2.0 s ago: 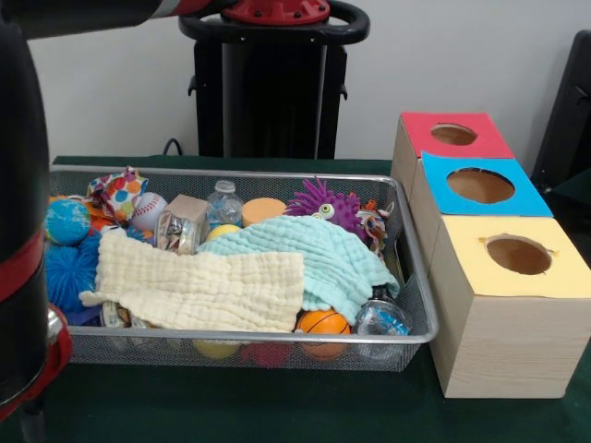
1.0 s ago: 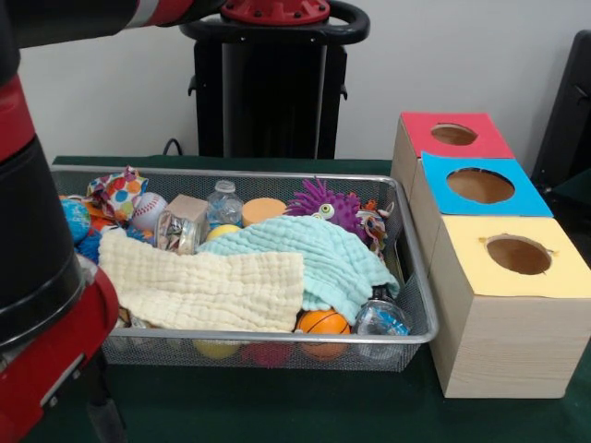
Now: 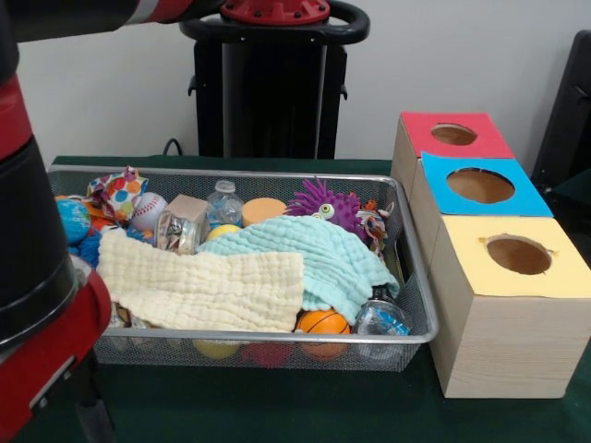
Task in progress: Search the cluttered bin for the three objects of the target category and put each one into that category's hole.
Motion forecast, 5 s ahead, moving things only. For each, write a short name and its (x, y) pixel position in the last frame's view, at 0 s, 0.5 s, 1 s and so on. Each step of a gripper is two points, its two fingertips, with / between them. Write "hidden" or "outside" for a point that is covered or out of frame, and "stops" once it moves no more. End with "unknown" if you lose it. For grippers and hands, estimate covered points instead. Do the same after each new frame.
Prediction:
gripper: outside outside (47, 436)/outside (35, 438)/outside (48, 436)/outside (89, 419)/outside (90, 386)/(49, 440) (55, 353)/(7, 402) (36, 325)/outside (48, 323)/(2, 364) (62, 316)/(19, 354)

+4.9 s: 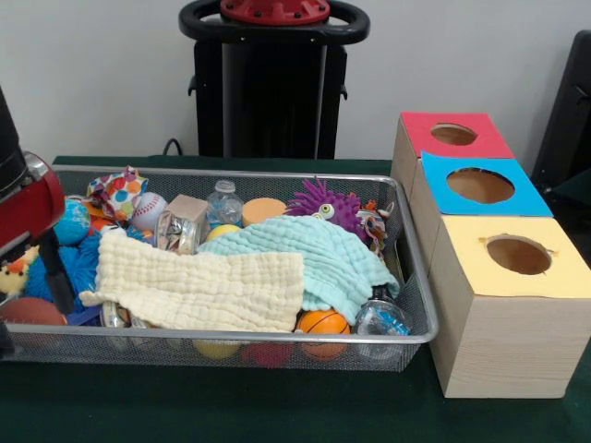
gripper: (60, 318)/(16, 356) (70, 303)/(31, 340) (68, 290)/(31, 325) (45, 281)/(7, 315) (37, 279)/outside (30, 273)/outside (46, 269)/(12, 300) (48, 265)/(15, 295) (43, 264)/(10, 293) (35, 263)/(2, 292) (30, 270)/outside

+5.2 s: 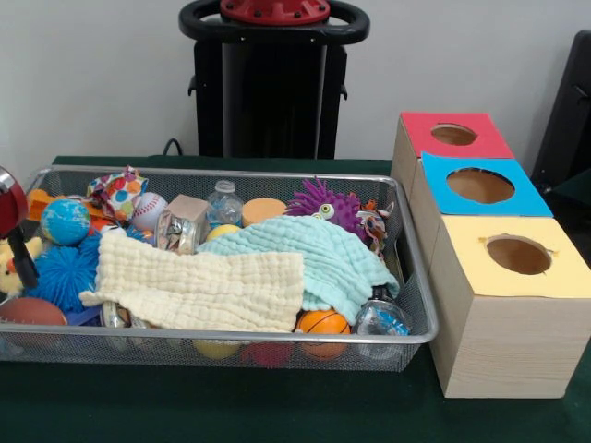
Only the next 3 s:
gripper: (24, 287)/outside (42, 304)/(9, 337) (50, 299)/(19, 332) (49, 295)/(19, 329) (45, 297)/(13, 332) (47, 291)/(17, 326) (47, 265)/(19, 299)

